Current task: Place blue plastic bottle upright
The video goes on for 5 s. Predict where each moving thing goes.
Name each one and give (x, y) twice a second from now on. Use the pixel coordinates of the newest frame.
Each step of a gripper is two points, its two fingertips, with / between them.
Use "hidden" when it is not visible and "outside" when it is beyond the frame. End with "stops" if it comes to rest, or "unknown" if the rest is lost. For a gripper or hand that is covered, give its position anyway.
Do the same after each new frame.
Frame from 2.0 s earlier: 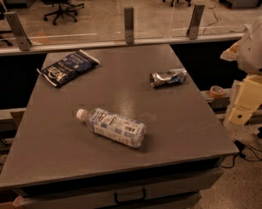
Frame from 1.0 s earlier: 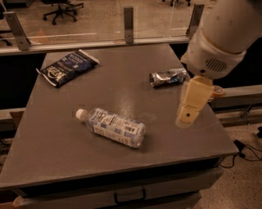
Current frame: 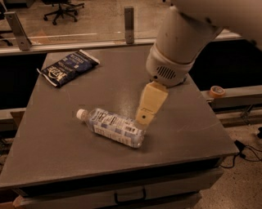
clear plastic water bottle with blue label: (113, 127) (113, 127) (113, 127) (114, 126) (114, 126) (116, 121) (120, 108) (123, 74) (127, 59) (132, 53) (137, 48)
robot gripper: (140, 128)/(142, 109) (115, 131)/(121, 110) (96, 134)/(108, 112) (95, 135)/(106, 114) (93, 136)/(103, 116) (94, 131)/(104, 113) (100, 114)/(109, 98) (104, 79)/(113, 65) (109, 63)/(119, 49) (115, 56)/(125, 42) (122, 49)/(132, 35)

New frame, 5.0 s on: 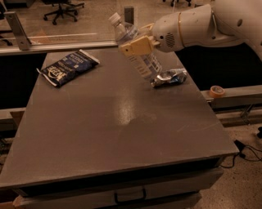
clear plastic water bottle with blue label: (137, 48) (136, 45) (137, 46) (143, 54) (147, 60) (148, 66) (147, 73) (145, 78) (144, 81) (143, 84) (142, 88)
robot gripper: (122, 49)/(132, 35) (122, 48)/(132, 33) (123, 49)/(133, 35) (130, 55)/(139, 42) (136, 61)/(145, 48) (137, 67)/(147, 54) (136, 74)/(146, 60) (135, 78)/(144, 65) (134, 81)/(143, 68) (133, 85)/(143, 71) (132, 90)/(142, 73)

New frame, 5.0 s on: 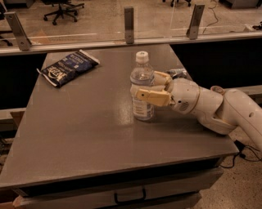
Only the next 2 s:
clear plastic water bottle with blue label: (142, 88) (149, 90) (147, 90) (145, 88) (144, 89)
robot gripper: (132, 90)/(142, 73) (141, 108)/(154, 69) (152, 113)/(165, 68) (176, 106)/(188, 59) (212, 93)/(224, 43)

